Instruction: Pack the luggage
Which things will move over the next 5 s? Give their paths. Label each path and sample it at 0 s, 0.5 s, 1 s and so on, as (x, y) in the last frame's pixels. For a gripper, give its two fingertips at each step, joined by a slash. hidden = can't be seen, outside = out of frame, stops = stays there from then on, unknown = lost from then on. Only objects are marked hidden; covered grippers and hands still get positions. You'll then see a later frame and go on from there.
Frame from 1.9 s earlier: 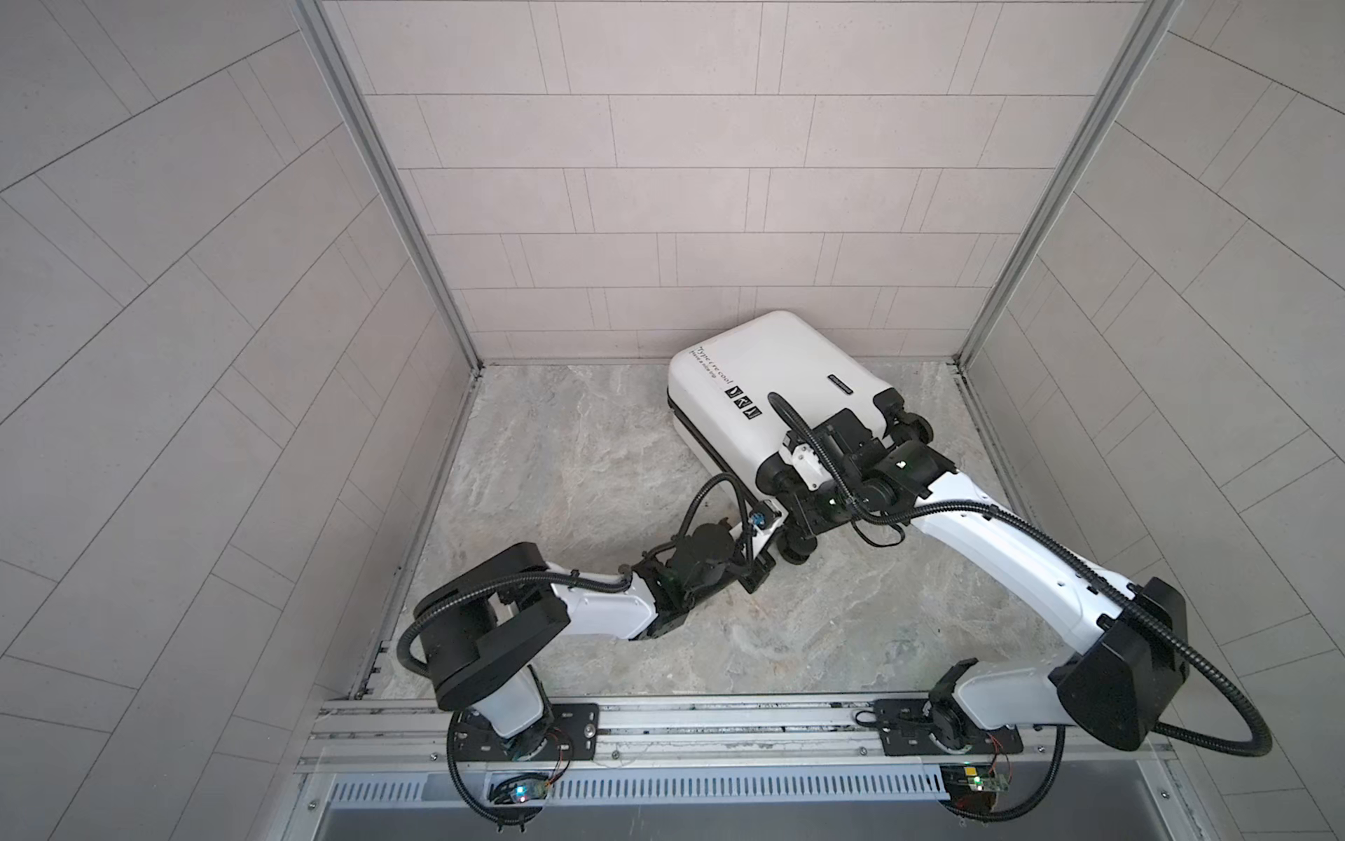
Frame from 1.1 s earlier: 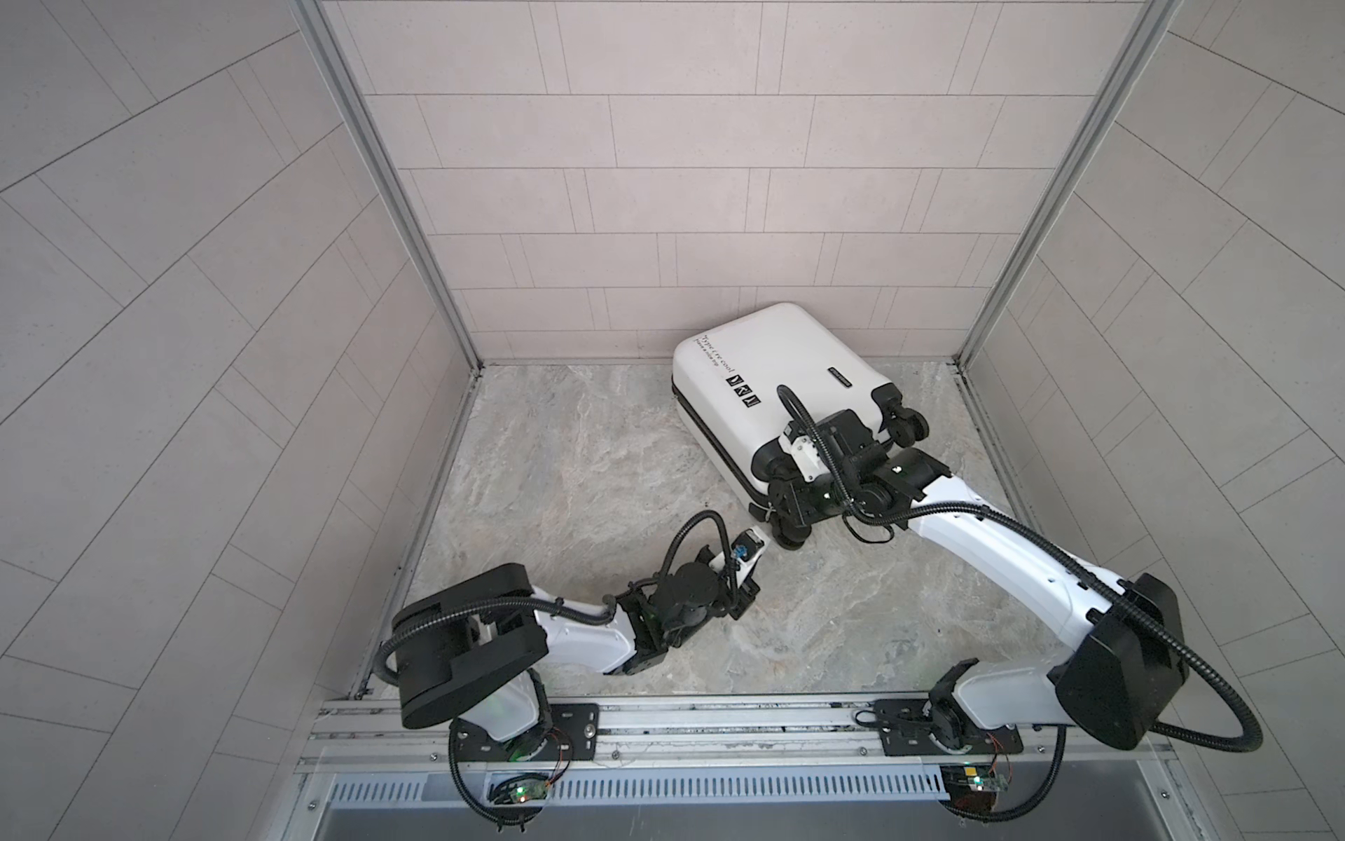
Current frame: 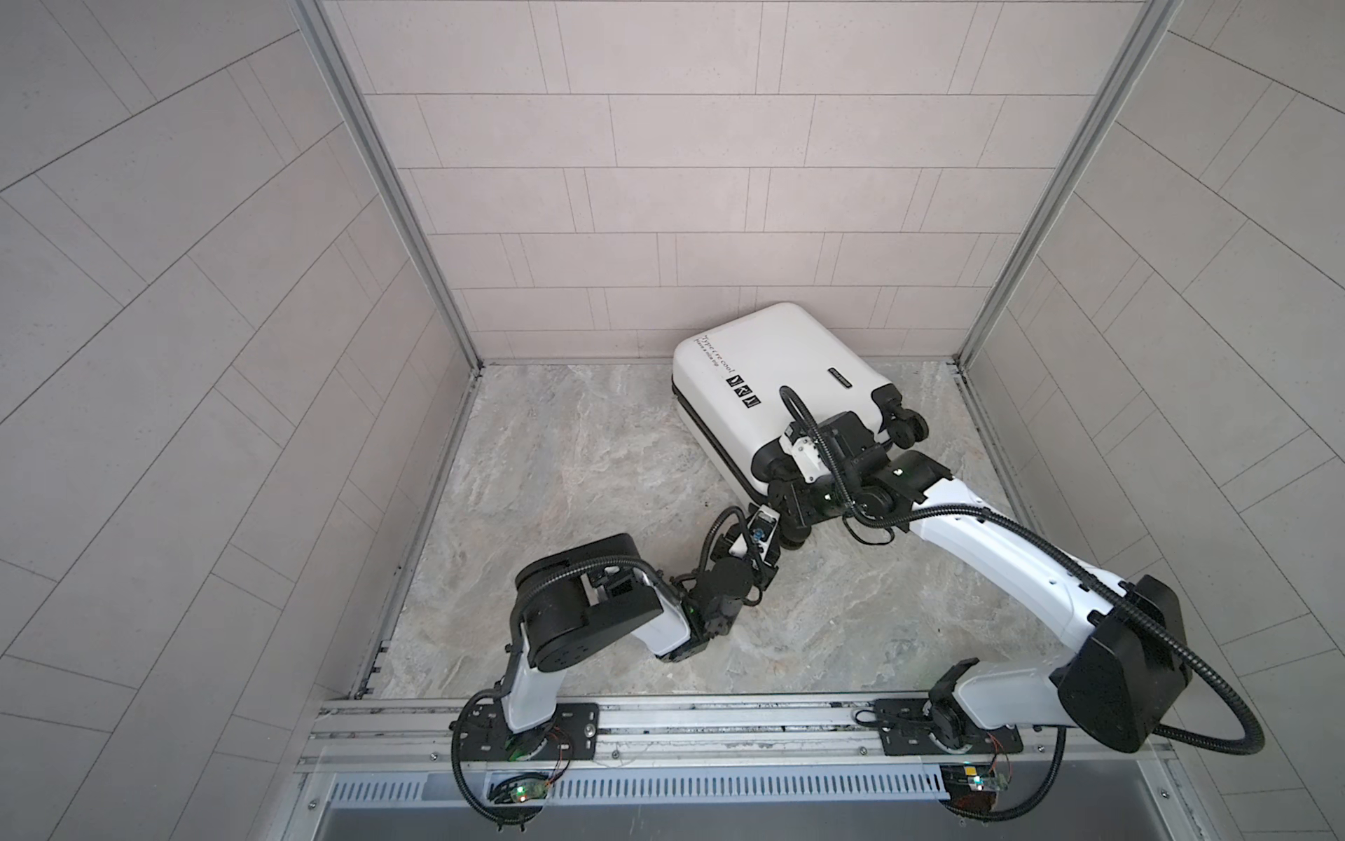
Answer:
left gripper: (765, 519)/(784, 536) (770, 511)/(786, 523) (766, 509)/(779, 518) (755, 510)/(765, 517) (740, 514)/(749, 521) (740, 515)/(751, 524) (738, 521)/(759, 534) (718, 522)/(747, 532) (704, 516)/(733, 524) (719, 500)/(730, 521) (710, 513)/(717, 536)
right gripper: (778, 502)/(794, 524) (778, 502)/(794, 524) (778, 502)/(794, 524) (766, 502)/(782, 524) (748, 500)/(763, 524) (748, 500)/(763, 524) (748, 500)/(763, 524) (765, 492)/(778, 515) (781, 490)/(792, 514) (774, 519)/(786, 543) (749, 525)/(759, 543)

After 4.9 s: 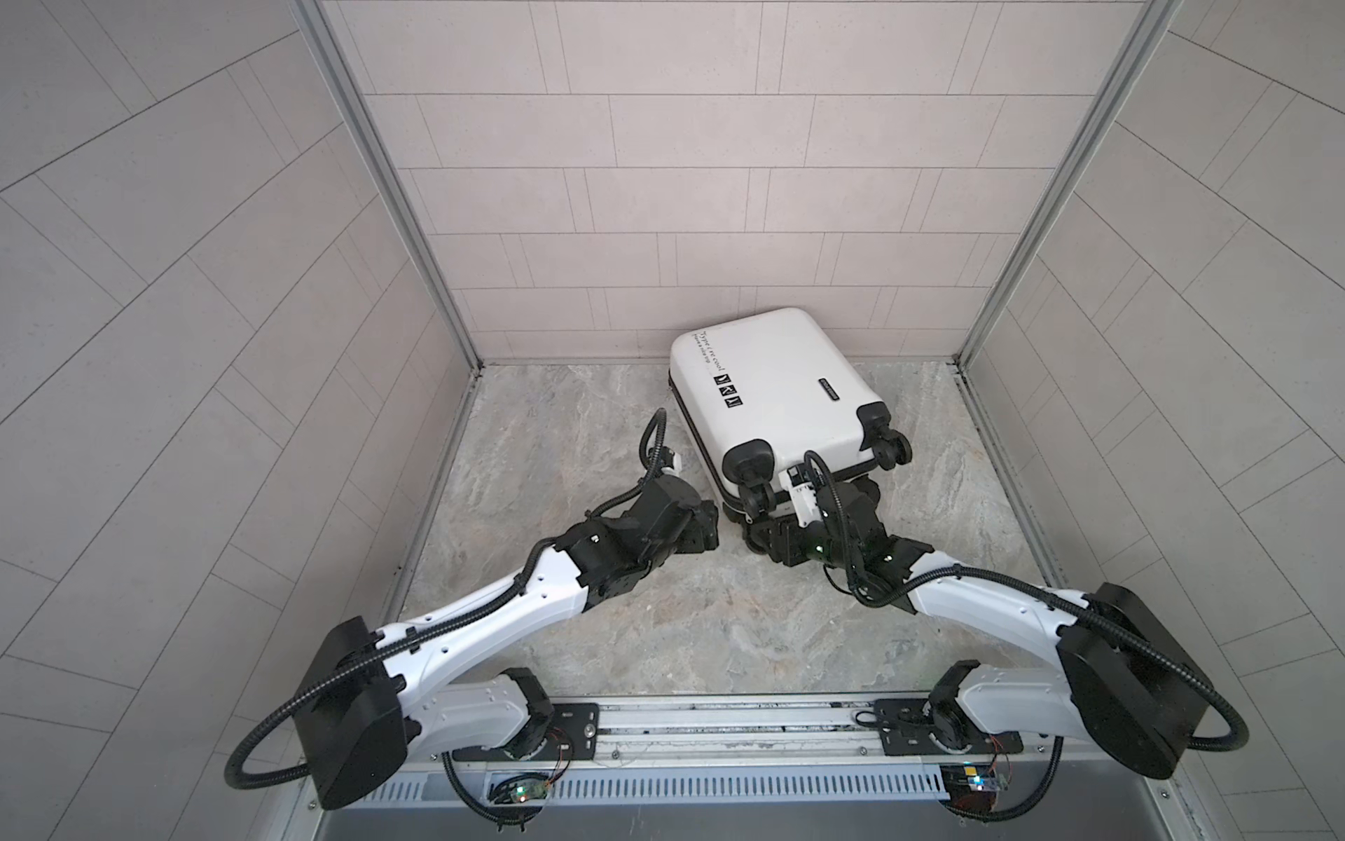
left gripper: (710, 513)/(717, 536) (710, 513)/(717, 536) (702, 516)/(709, 539) (686, 500)/(694, 522) (671, 470)/(681, 490) (677, 463)/(687, 481) (678, 459)/(688, 477) (682, 439)/(690, 455) (690, 416)/(696, 432) (702, 404)/(708, 418) (654, 448)/(658, 469)
right gripper: (750, 526)/(761, 545) (742, 521)/(752, 538) (800, 481)/(810, 504) (849, 453)/(858, 479) (869, 445)/(876, 468) (868, 439)/(872, 460) (866, 438)/(870, 459) (859, 447)/(862, 468) (856, 471)/(857, 494) (857, 484)/(855, 507) (857, 484)/(855, 507)

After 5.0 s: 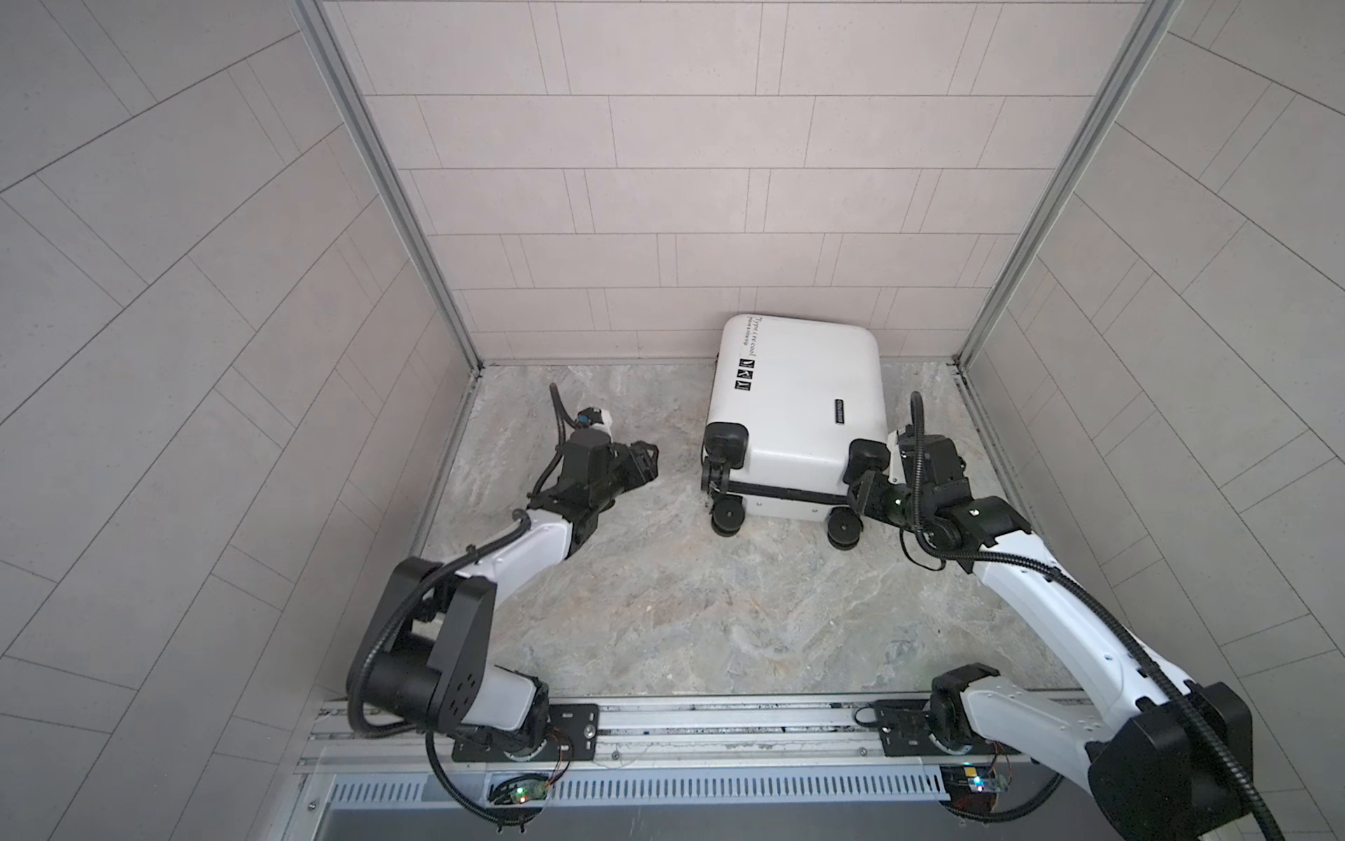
left gripper: (654, 448)/(658, 469) (680, 475)/(693, 491) (697, 489)/(713, 500) (700, 484)/(712, 494) (703, 484)/(712, 492) (704, 488)/(711, 494) (711, 494)/(719, 500) (723, 499)/(731, 505) (743, 501)/(752, 507) (771, 504)/(780, 510) (801, 507)/(810, 513)

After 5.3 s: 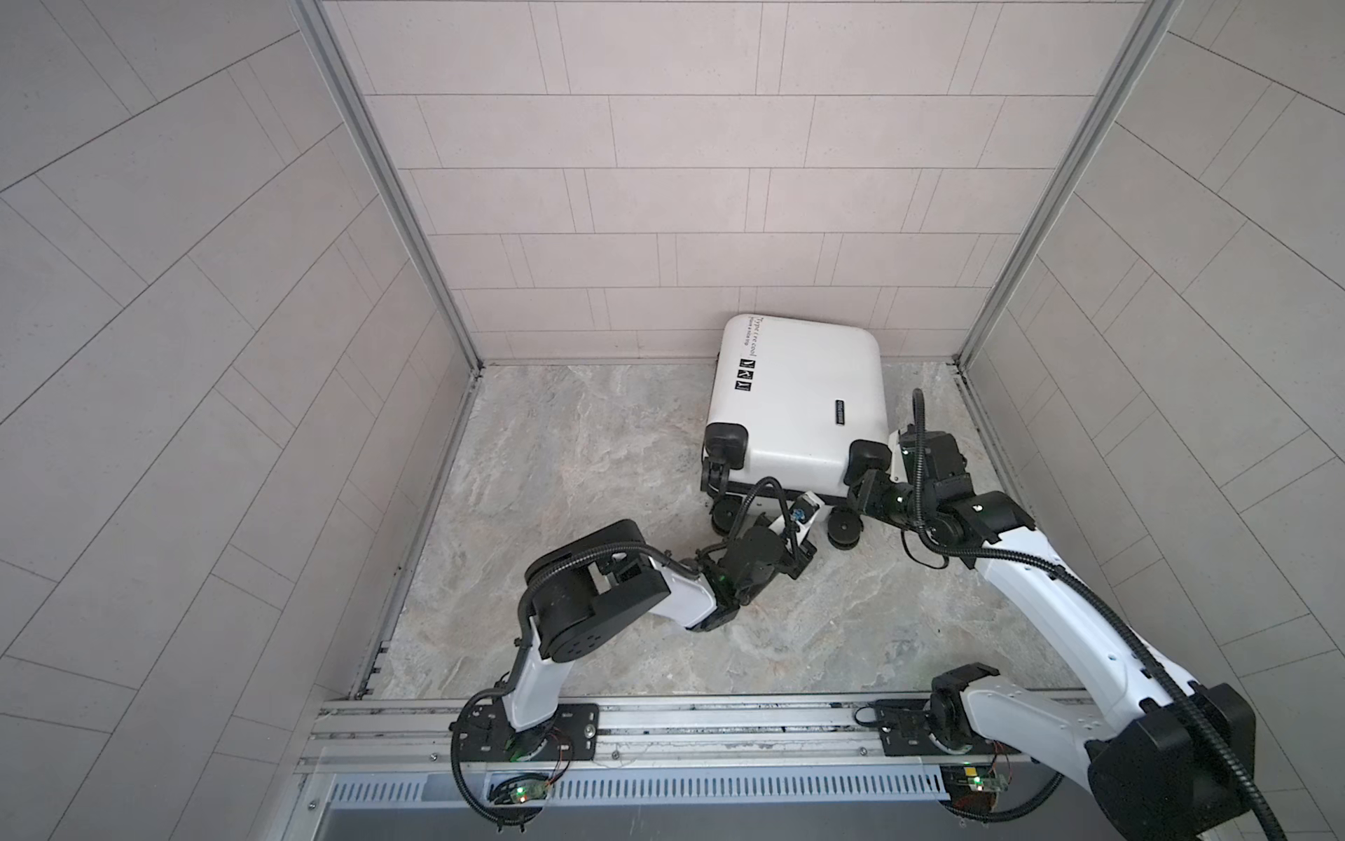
white hard-shell suitcase with black wheels: (794, 418) (794, 418) (800, 422) (802, 423) (803, 423) (803, 423) (803, 423) (803, 423) (791, 423) (747, 426) (712, 425)
left gripper: (817, 507)/(826, 513) (849, 509)/(857, 515) (857, 511)/(867, 519) (854, 539)/(882, 557) (825, 524)/(849, 545) (717, 471)/(742, 492) (723, 481)/(748, 502) (723, 481)/(748, 496) (708, 482)/(731, 494) (674, 491)/(697, 502) (647, 492)/(670, 502)
right gripper: (857, 484)/(855, 507) (860, 484)/(857, 507) (866, 486)/(863, 509) (866, 489)/(864, 512) (866, 490)/(864, 515) (866, 490)/(864, 515) (866, 490)/(864, 515) (866, 490)/(864, 515) (843, 479)/(842, 504) (802, 468)/(804, 493) (788, 464)/(792, 487)

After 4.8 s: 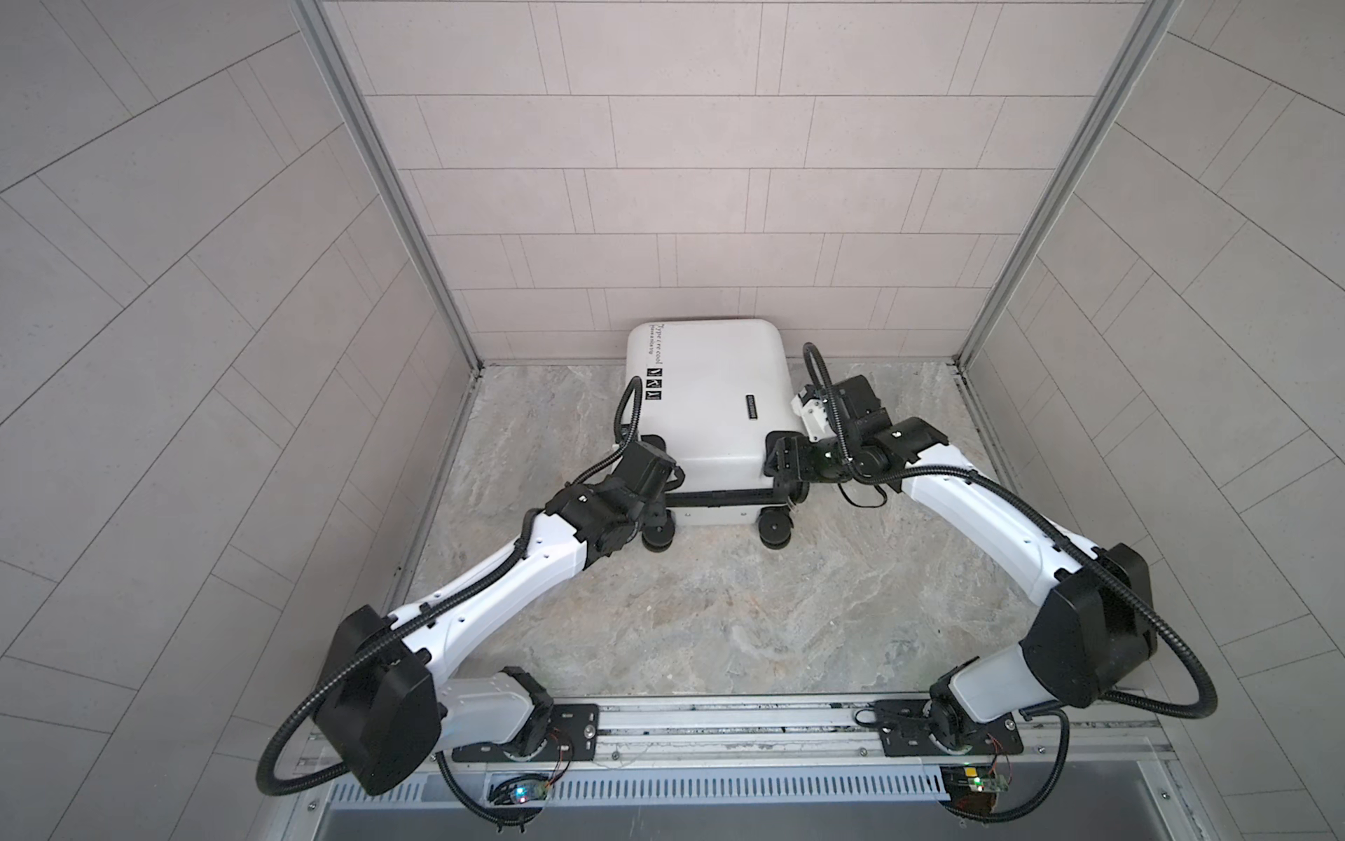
right gripper: (784, 456)/(788, 481) (794, 476)/(799, 495) (805, 497)/(809, 508) (798, 503)/(802, 512) stops

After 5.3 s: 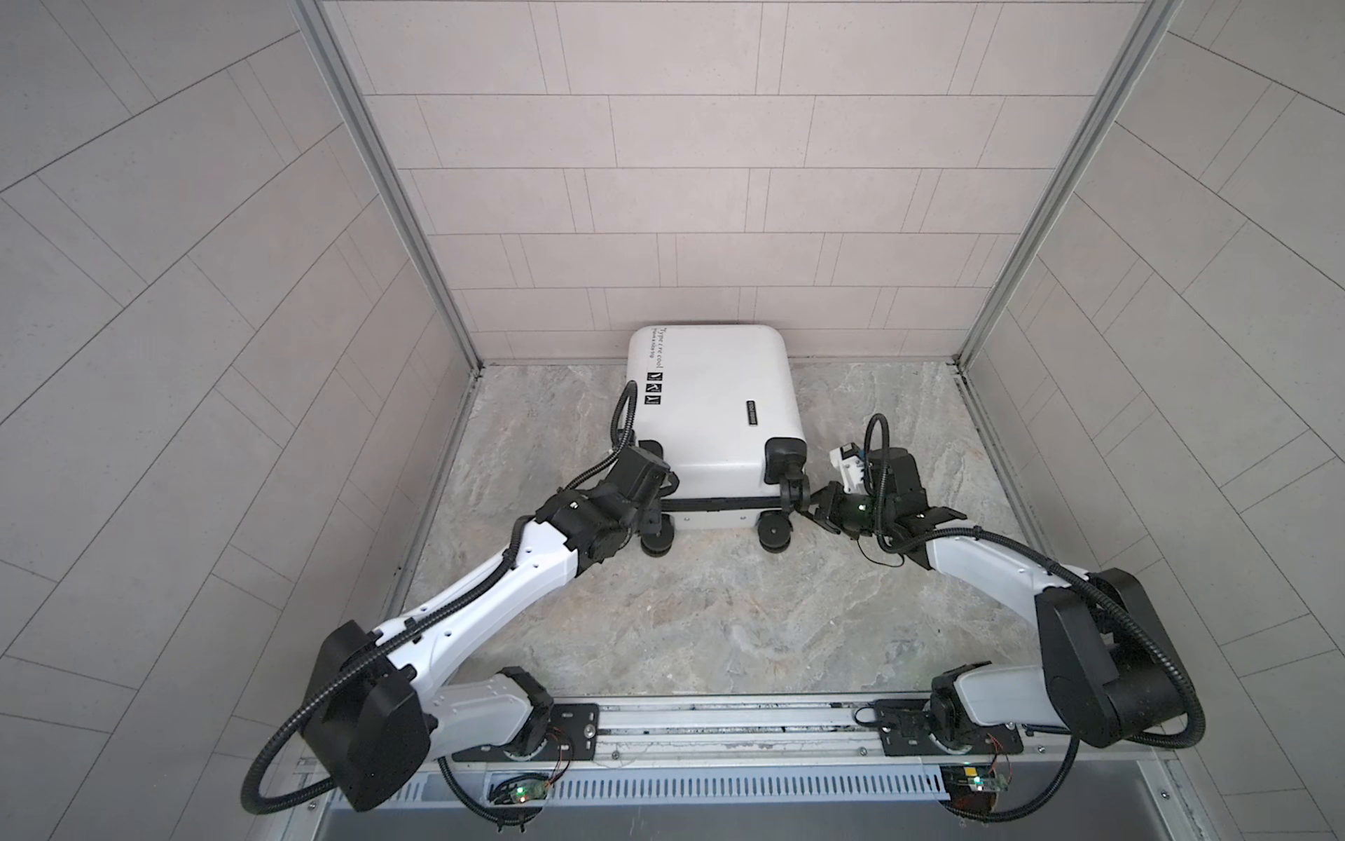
left gripper: (645, 496)/(668, 507) (639, 496)/(662, 507) (625, 486)/(646, 501) (727, 501)/(746, 513) (781, 500)/(805, 513) (792, 498)/(820, 510) (781, 496)/(808, 509) (773, 498)/(799, 510) (764, 510)/(789, 520) (746, 531)/(772, 541) (720, 544)/(745, 556)
right gripper: (797, 500)/(799, 509) (794, 492)/(797, 500) (792, 492)/(794, 500) (792, 492)/(794, 500) (796, 492)/(798, 500) (799, 492)/(801, 500) (799, 491)/(801, 500) (798, 488)/(800, 497) (796, 483)/(798, 492) (793, 477)/(795, 485) (802, 458)/(804, 467)

